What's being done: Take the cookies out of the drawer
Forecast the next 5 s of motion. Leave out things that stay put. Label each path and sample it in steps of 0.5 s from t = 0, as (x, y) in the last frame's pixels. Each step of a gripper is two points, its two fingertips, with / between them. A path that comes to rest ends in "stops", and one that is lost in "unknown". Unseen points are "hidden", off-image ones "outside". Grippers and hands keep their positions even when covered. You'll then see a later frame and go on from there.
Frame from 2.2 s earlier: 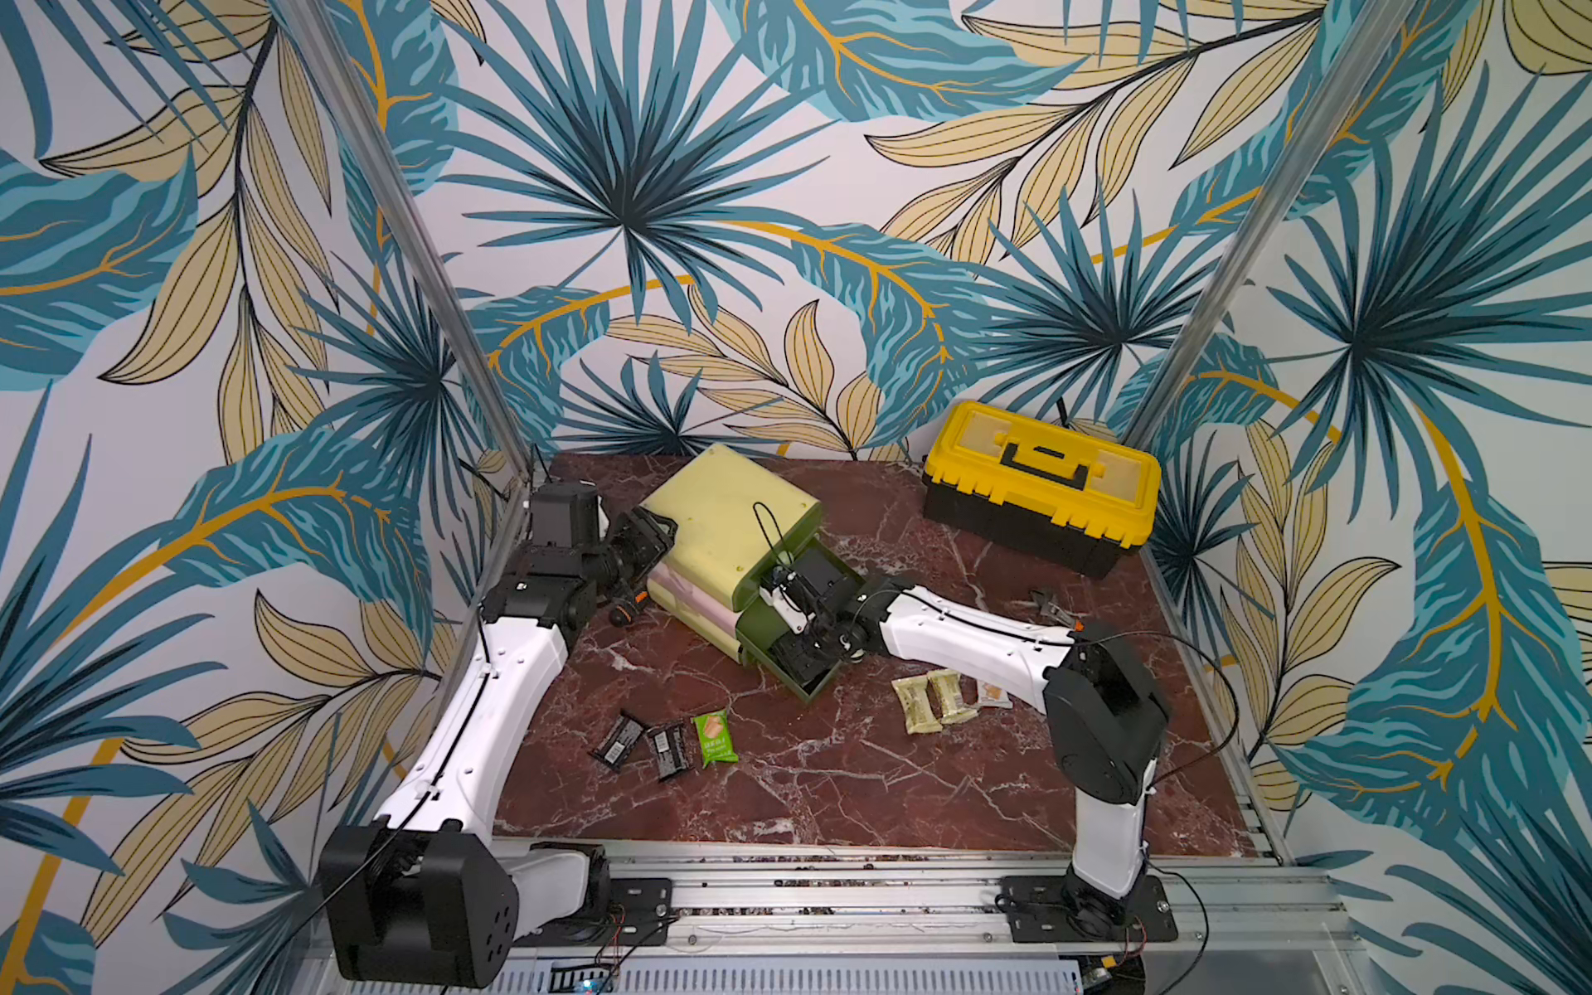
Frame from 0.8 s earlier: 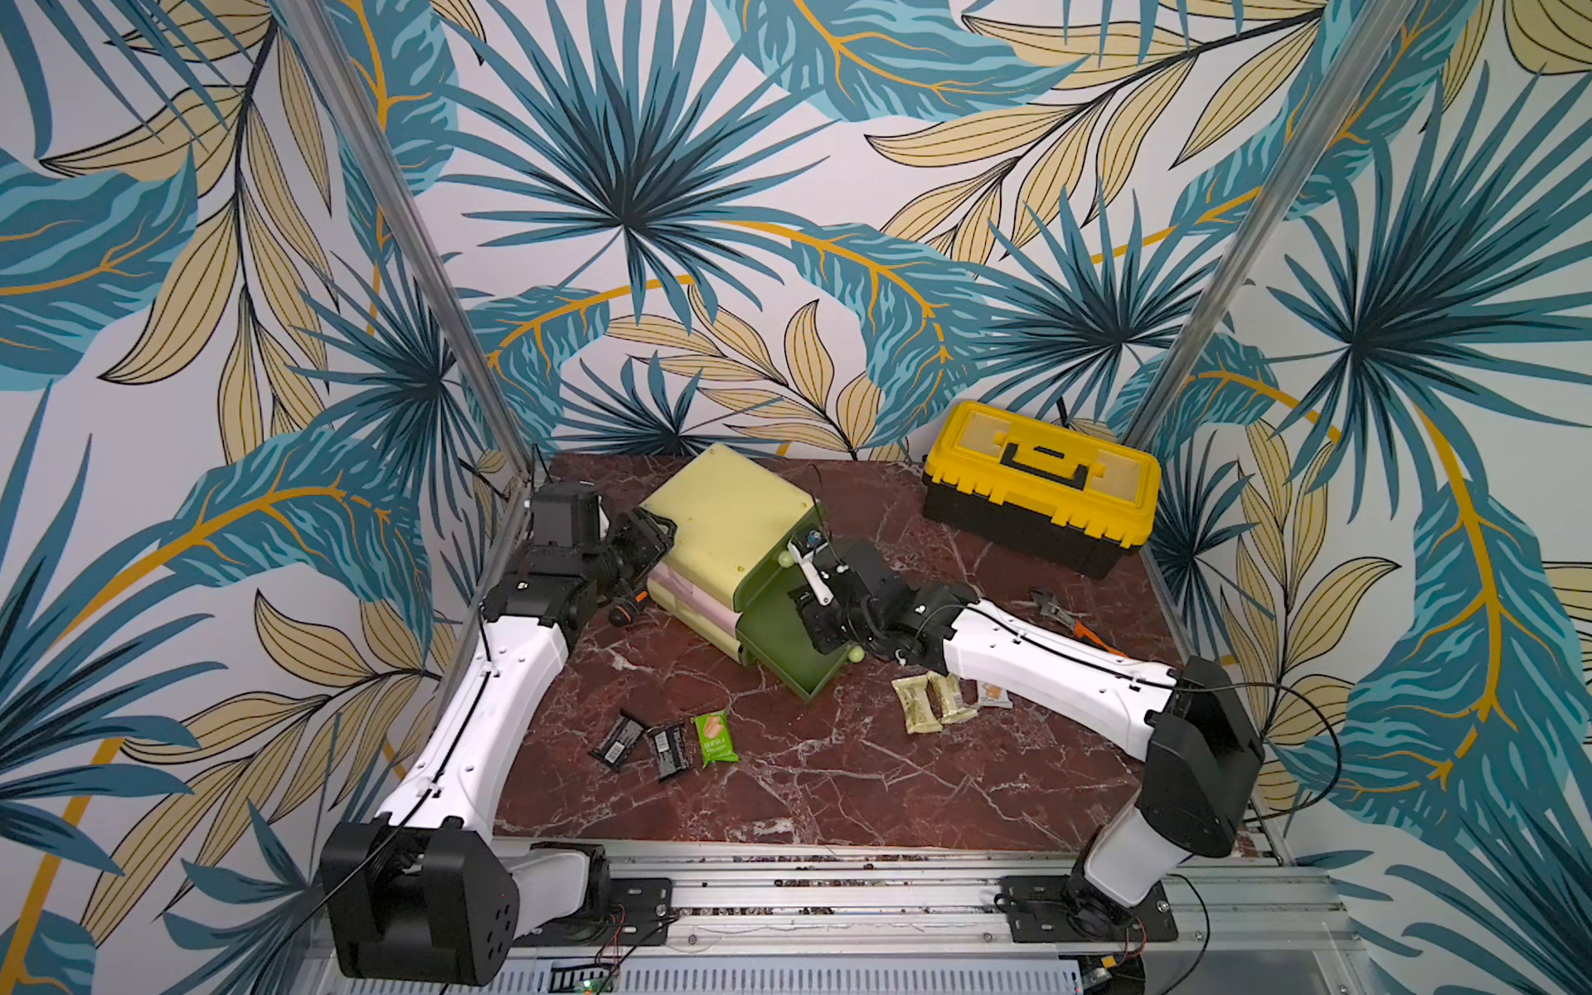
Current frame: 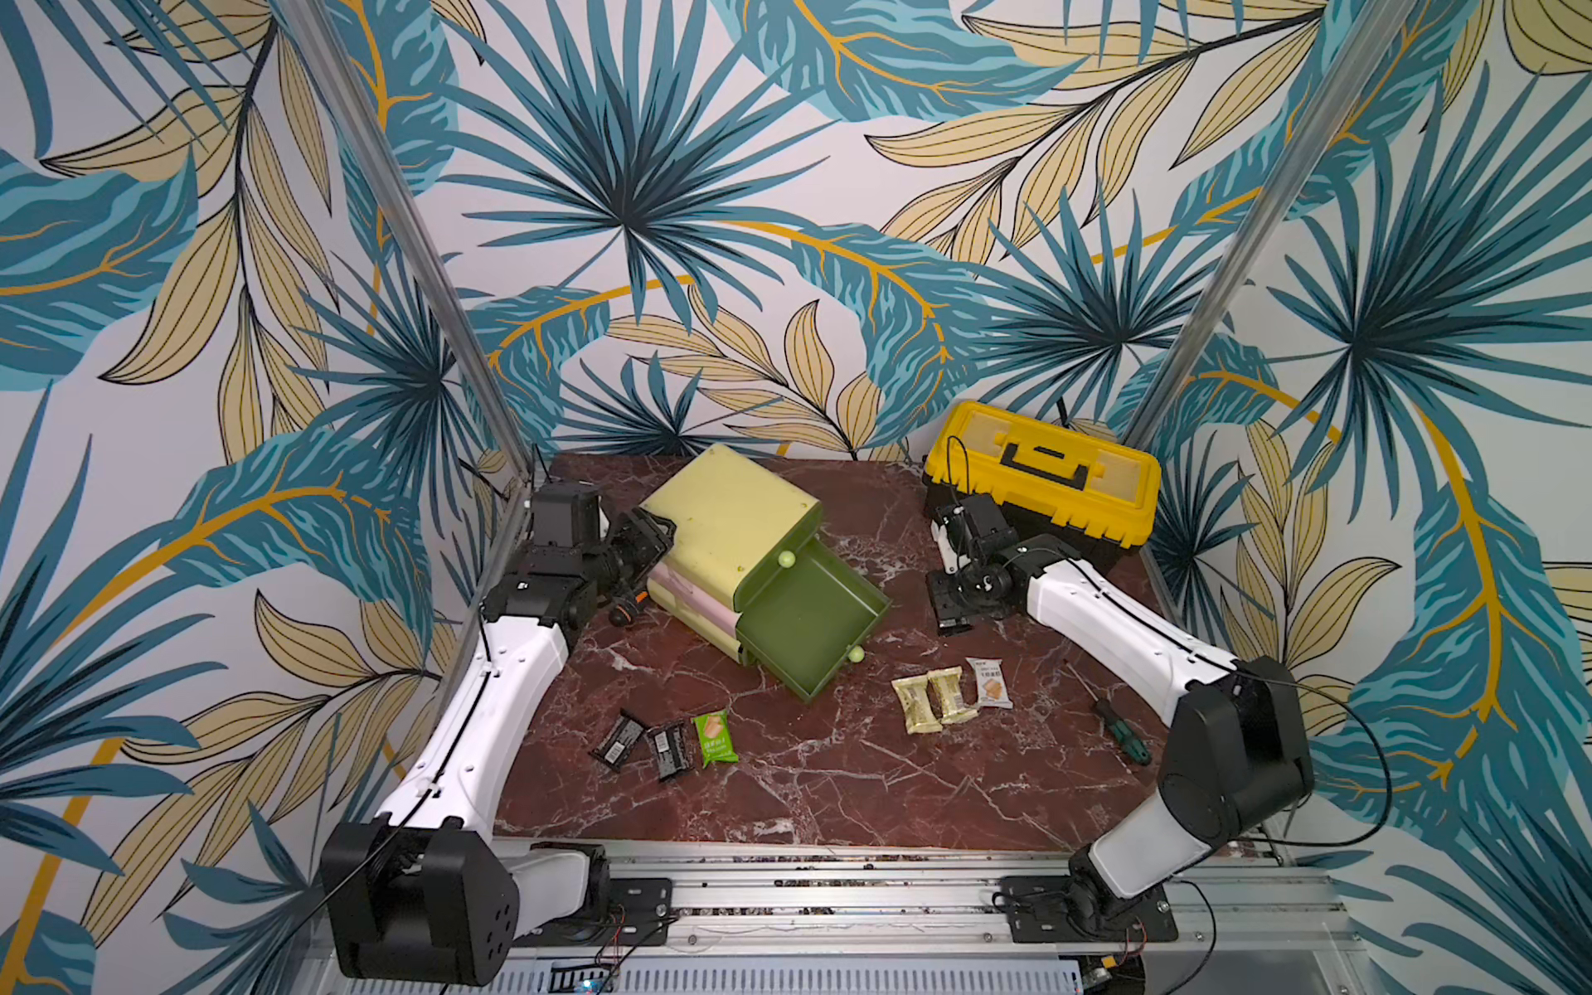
green drawer with round knob: (811, 617) (811, 617) (811, 617) (811, 617) (811, 617) (811, 617) (810, 616) (803, 610) (776, 591) (753, 573) (739, 562)
robot's right gripper: (933, 598)/(956, 592) (929, 617)/(950, 613) (919, 624)/(945, 619) (920, 605)/(954, 601) (873, 681)/(899, 664) (848, 666)/(870, 650) (846, 662)/(860, 650) (845, 646)/(856, 636) (817, 620)/(826, 611) (785, 597)/(795, 589) (775, 601)/(792, 587)

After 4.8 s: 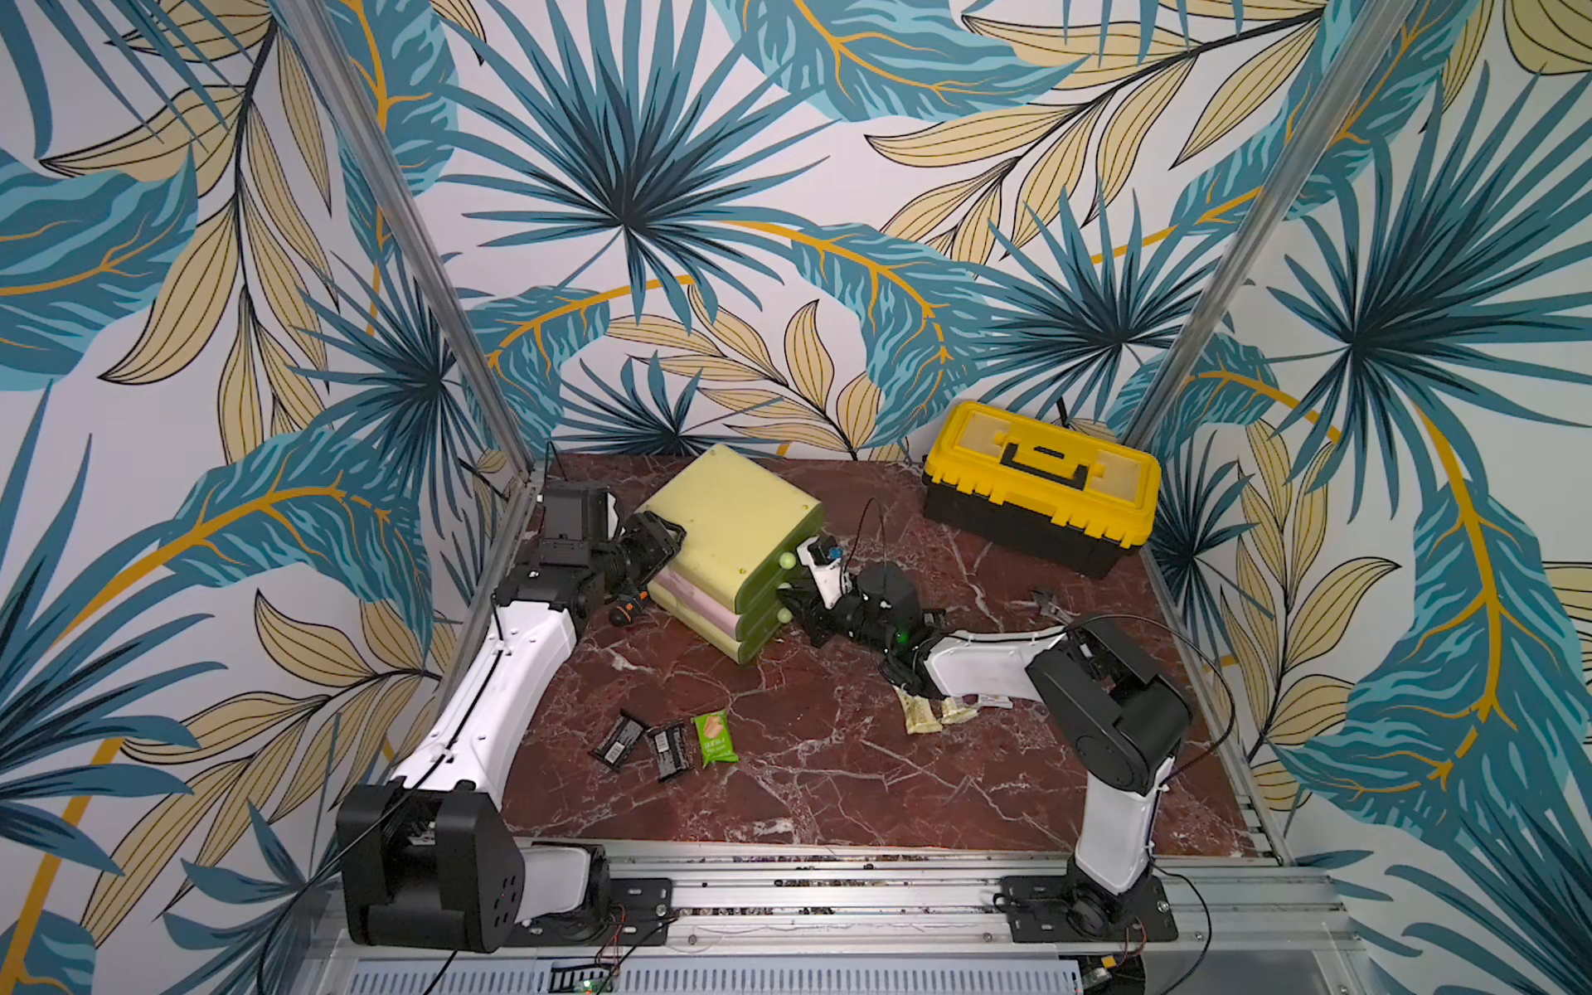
robot's right gripper: (778, 593)/(788, 584) (798, 634)/(817, 619) (785, 639)/(804, 628) (775, 623)/(792, 613) (777, 617)/(789, 609) (783, 620)/(792, 614) (799, 632)/(808, 627) (802, 637)/(822, 622) (783, 601)/(800, 587) (792, 616)/(812, 601) (784, 602)/(802, 587)

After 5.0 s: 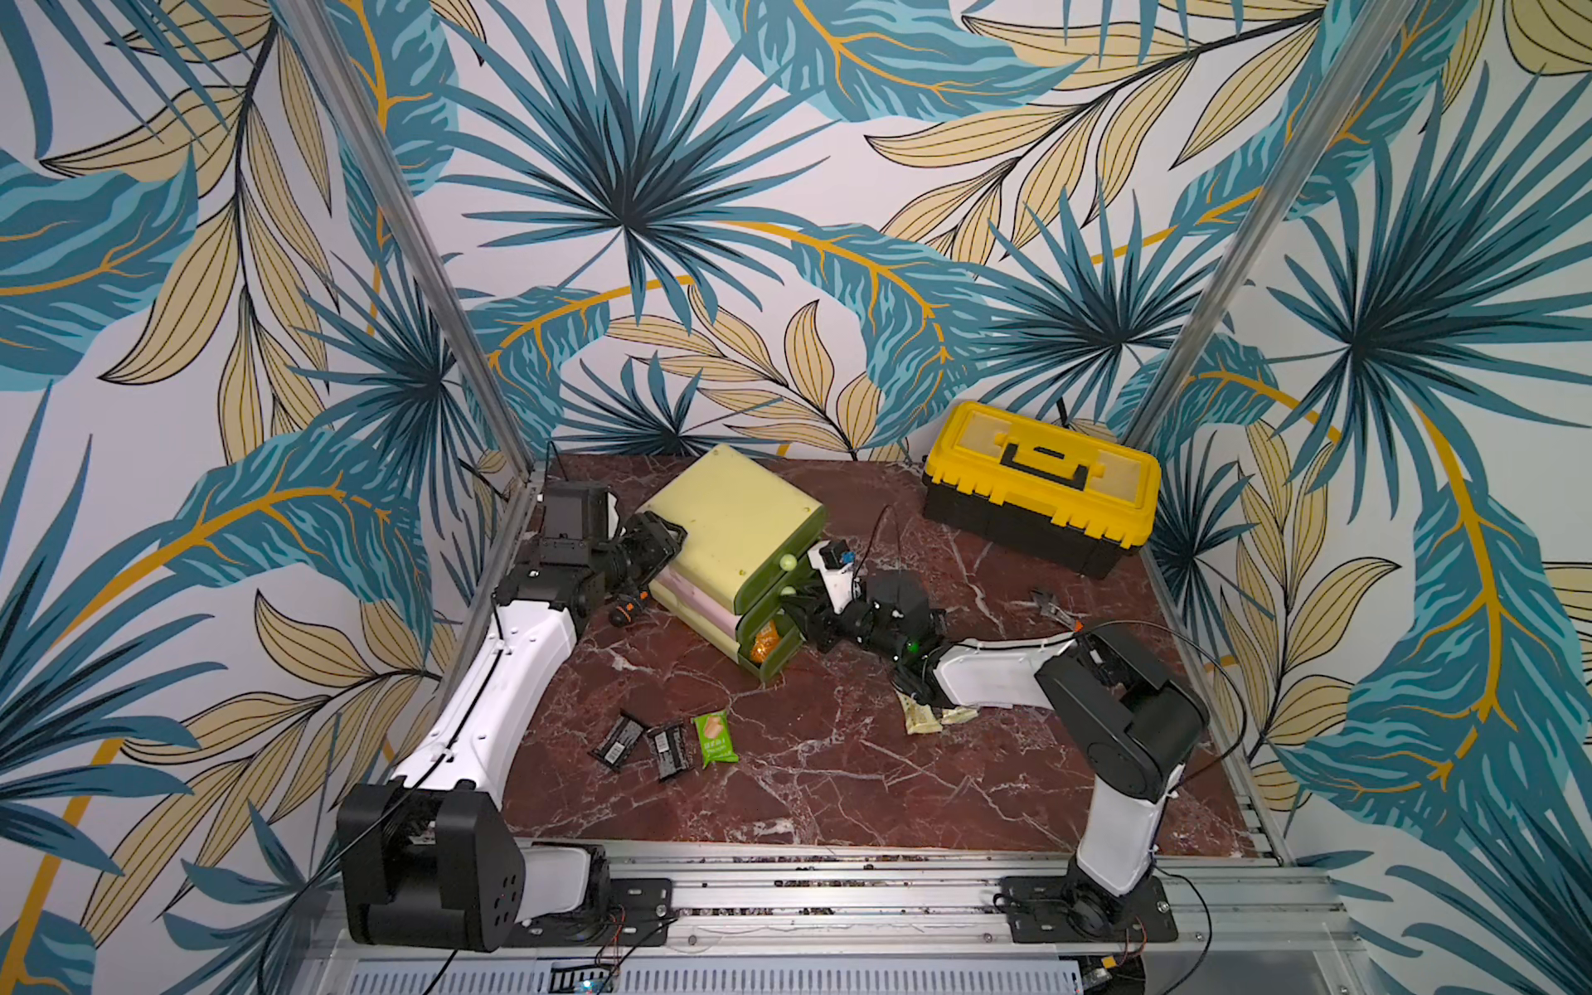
green drawer with round knob: (761, 604) (761, 604) (761, 604) (761, 604) (770, 612) (790, 626) (811, 644) stops
orange cookie packet: (761, 639) (761, 639) (761, 639) (761, 639) (770, 645) (790, 662) (813, 681) stops
beige cookie packet: hidden hidden hidden hidden (784, 602) (800, 614) (820, 631) (826, 634) (826, 634) (826, 634) hidden
robot's left gripper: (664, 556)/(685, 534) (663, 556)/(684, 534) (663, 556)/(684, 534) (663, 556)/(684, 534) (663, 556)/(684, 534) (663, 557)/(685, 534) (663, 557)/(685, 534) (663, 557)/(685, 534) (655, 562)/(679, 538) (666, 558)/(709, 539) (786, 648)/(828, 640)
robot's right gripper: (781, 600)/(799, 585) (784, 612)/(803, 596) (804, 639)/(822, 623) (799, 642)/(815, 630) (802, 636)/(811, 629) (832, 663)/(842, 656) (854, 686)/(864, 678) (860, 691)/(870, 683) (871, 677)/(897, 657) (915, 662)/(949, 653) (948, 680)/(985, 672)

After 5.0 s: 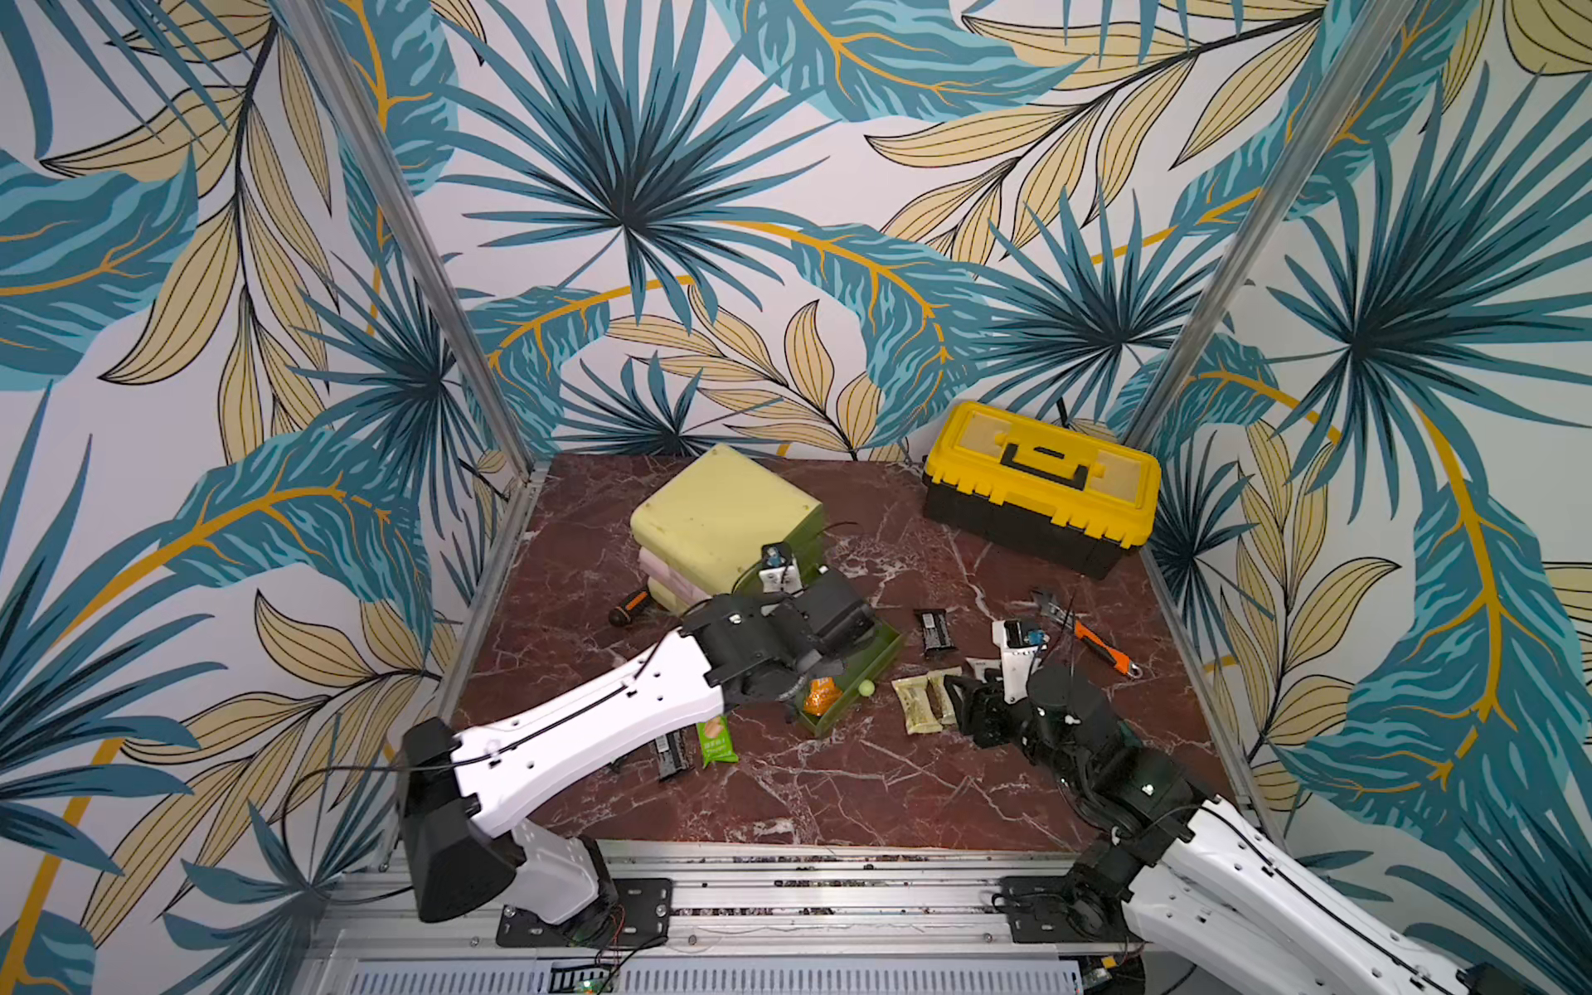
orange cookie packet: (818, 687) (818, 687) (818, 687) (819, 690) (821, 694) (821, 694) (819, 694) (822, 690) (784, 724) (773, 731) (762, 738)
robot's left gripper: (776, 643)/(821, 634) (821, 662)/(855, 655) (817, 661)/(849, 654) (808, 672)/(844, 665) (807, 681)/(839, 675) (812, 682)/(835, 679) (808, 680)/(828, 678) (811, 661)/(832, 658) (770, 692)/(793, 688) (750, 721)/(773, 716) (740, 727)/(764, 722)

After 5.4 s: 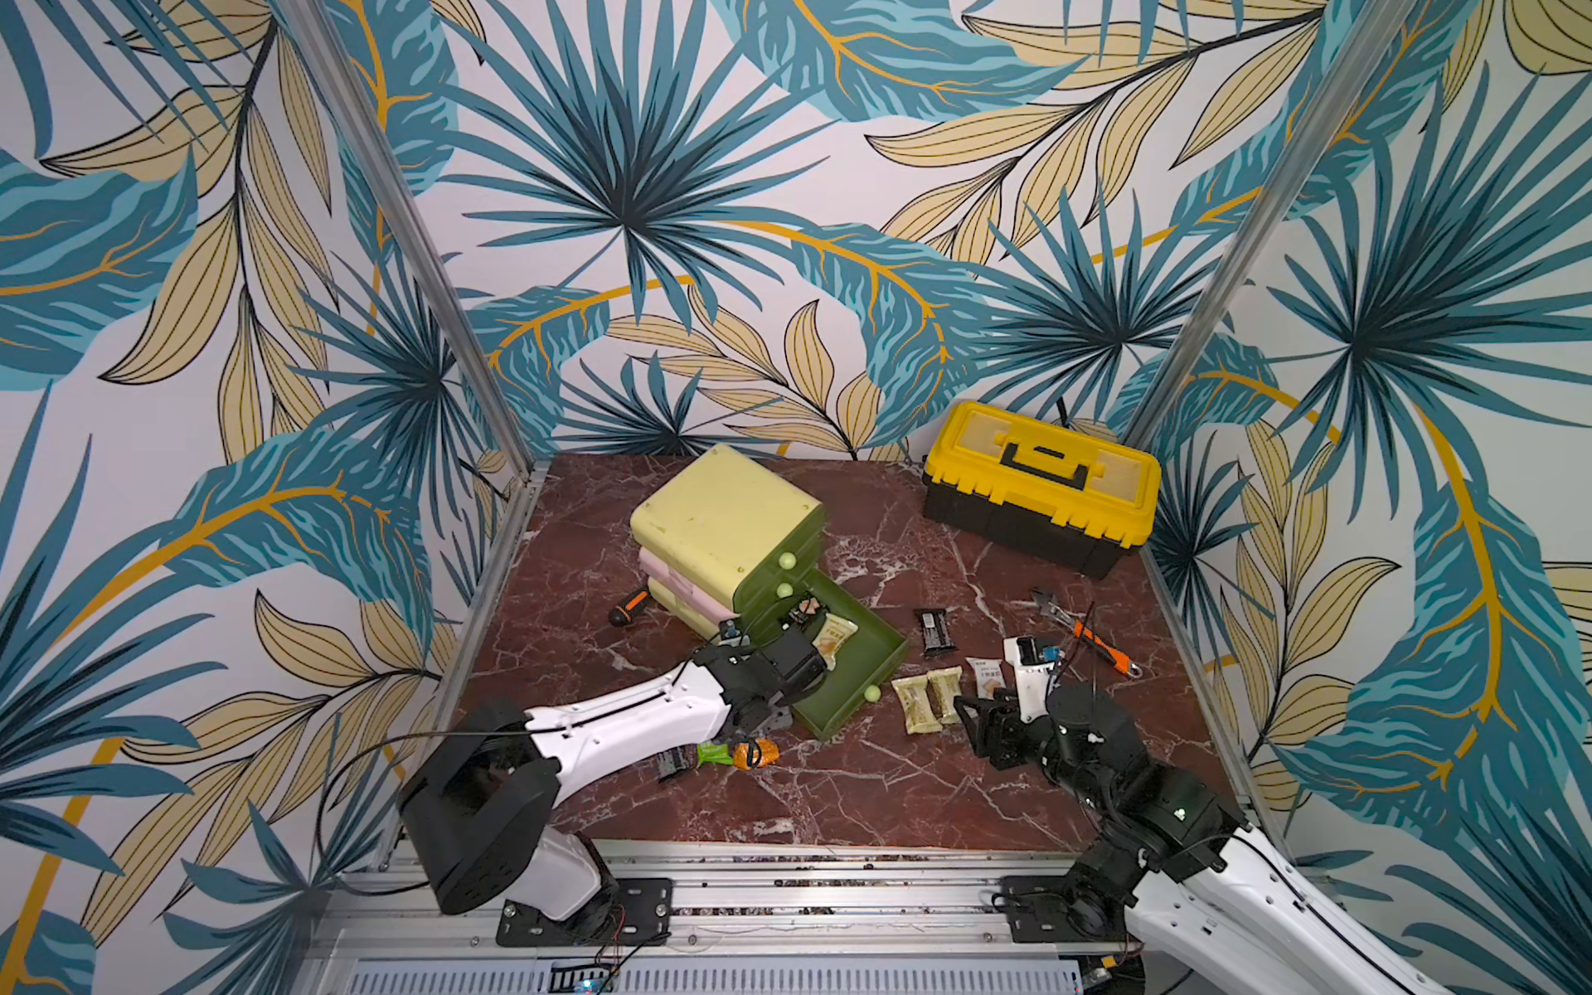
beige cookie packet: (831, 639) hidden (828, 642) (827, 642) (826, 642) (826, 642) (826, 642) (826, 642) (830, 635) (751, 706) (681, 705)
robot's left gripper: (733, 719)/(769, 709) (811, 645)/(853, 653) (820, 631)/(862, 647) (816, 637)/(855, 655) (818, 625)/(852, 640) (816, 637)/(846, 651) (824, 636)/(845, 645) (825, 635)/(843, 644) (833, 614)/(854, 623) (744, 696)/(768, 699) (669, 686)/(693, 679)
robot's right gripper: (957, 700)/(993, 692) (928, 709)/(960, 698) stops

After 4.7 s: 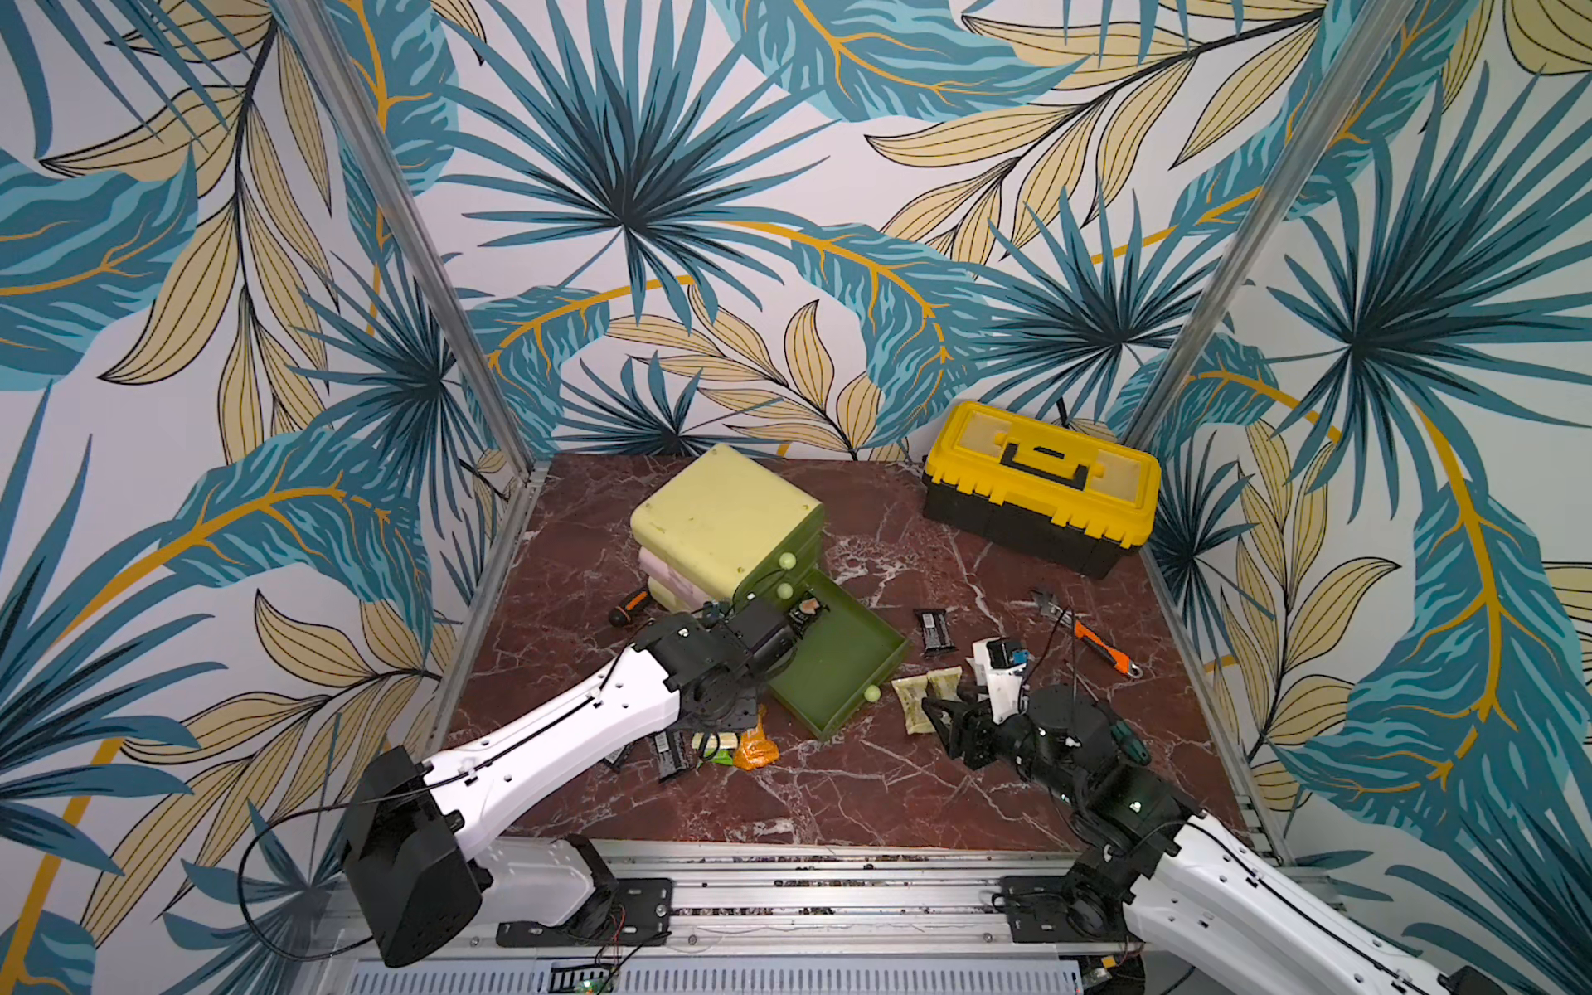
beige cookie packet: (716, 736) (668, 695) stops
robot's left gripper: (708, 712)/(733, 712) (649, 683)/(672, 675) (656, 698)/(678, 693) (644, 688)/(679, 680) (616, 626)/(655, 608) (639, 581)/(675, 557) (662, 568)/(692, 542) stops
robot's right gripper: (924, 701)/(956, 689) (925, 700)/(957, 687) (925, 699)/(958, 686) (929, 699)/(962, 685) (882, 662)/(911, 645) (813, 627)/(843, 608) (812, 578)/(834, 589) (818, 592)/(835, 609) stops

